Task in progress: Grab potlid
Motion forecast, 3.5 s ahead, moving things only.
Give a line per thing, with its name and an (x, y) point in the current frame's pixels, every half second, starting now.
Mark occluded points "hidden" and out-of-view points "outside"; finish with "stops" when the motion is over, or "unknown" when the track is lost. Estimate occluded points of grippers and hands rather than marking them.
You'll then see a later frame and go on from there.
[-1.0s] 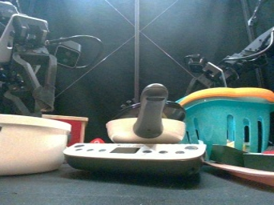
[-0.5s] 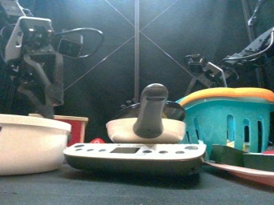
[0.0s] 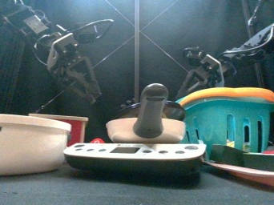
robot's left gripper: (90, 84) (109, 84) (127, 87) (133, 92) (134, 95) stops
robot's right gripper: (188, 91) (192, 82) (194, 85) (195, 86) (195, 87) (195, 89) stops

